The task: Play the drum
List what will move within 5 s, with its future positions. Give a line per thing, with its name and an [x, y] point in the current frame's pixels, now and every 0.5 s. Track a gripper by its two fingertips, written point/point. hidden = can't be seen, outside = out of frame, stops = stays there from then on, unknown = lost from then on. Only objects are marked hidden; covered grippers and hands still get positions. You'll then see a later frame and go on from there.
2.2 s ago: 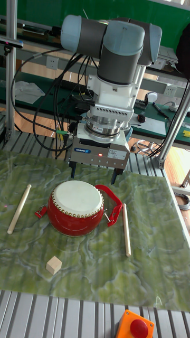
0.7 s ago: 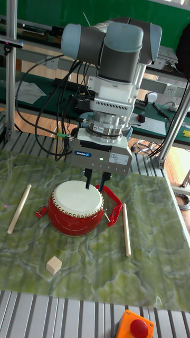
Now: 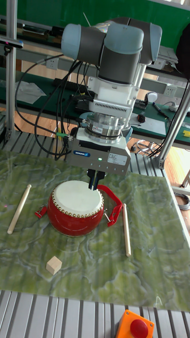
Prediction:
black two-finger gripper: [90, 189]/[95, 190] [90, 190]/[95, 190] [92, 190]/[96, 191] [93, 191]/[98, 192] [94, 191]/[98, 192] [94, 191]/[99, 192] [93, 191]/[98, 191] [91, 190]/[96, 191] [91, 189]/[95, 190] [86, 188]/[91, 188] [62, 181]/[66, 182]

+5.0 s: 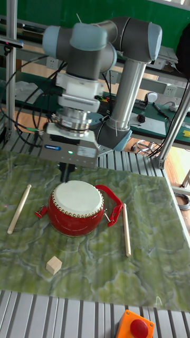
black two-finger gripper: [62, 181]/[66, 182] [53, 175]/[58, 176] [51, 173]/[56, 174] [47, 173]/[52, 174] [38, 175]/[43, 175] [29, 176]/[33, 177] [27, 178]/[31, 179] [30, 181]/[34, 182] [28, 185]/[32, 186] [26, 189]/[30, 189] [24, 189]/[28, 190]

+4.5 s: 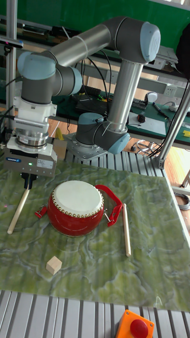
black two-finger gripper: [26, 189]/[30, 189] [24, 189]/[28, 190] [25, 190]/[29, 191] [30, 193]/[34, 194] [27, 199]/[31, 199] [24, 203]/[28, 203] [22, 204]/[26, 204] [21, 205]/[24, 205] [19, 205]/[24, 206] [16, 204]/[26, 205] [13, 203]/[27, 205]

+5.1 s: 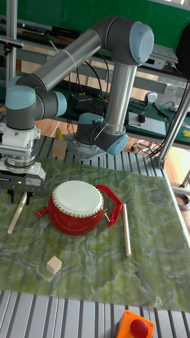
wooden drumstick: [20, 209] [20, 209] [20, 209] [20, 209] [20, 209] [20, 209] [20, 209] [23, 206] [30, 199] [37, 192] [43, 188]
black two-finger gripper: [13, 203]/[27, 205] [14, 203]/[28, 205] [16, 203]/[27, 205] [17, 203]/[25, 205] [18, 204]/[26, 206] [18, 205]/[26, 207] [19, 205]/[26, 206] [22, 202]/[29, 203] [29, 195]/[35, 196] [35, 188]/[42, 189] [41, 184]/[48, 186]

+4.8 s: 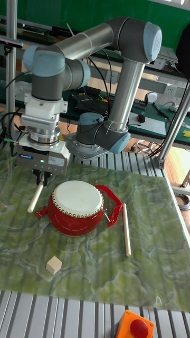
wooden drumstick: [39, 189] [48, 187] [57, 185] [62, 184] [61, 184] [60, 183] [62, 183] [65, 182] [66, 182] [64, 181] [62, 180]
black two-finger gripper: [38, 185]/[45, 186] [46, 183]/[53, 185] [55, 182]/[62, 183] [60, 181]/[66, 182] [59, 180]/[65, 181] [58, 179]/[64, 180] [60, 179]/[67, 180] [62, 179]/[69, 180] [63, 179]/[70, 180] [62, 178]/[68, 179] [60, 177]/[66, 178]

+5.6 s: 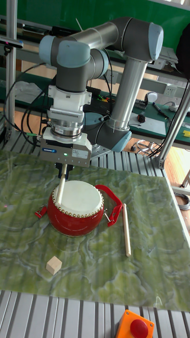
wooden drumstick: [63, 181] [65, 186] [67, 190] [69, 192] [71, 193] [72, 193] [72, 194] stops
black two-finger gripper: [60, 178]/[66, 179] [62, 182]/[69, 183] [65, 185]/[71, 187] [66, 187]/[73, 189] [68, 188]/[75, 189] [69, 189]/[76, 190] [70, 190]/[76, 191] [69, 190]/[76, 191] stops

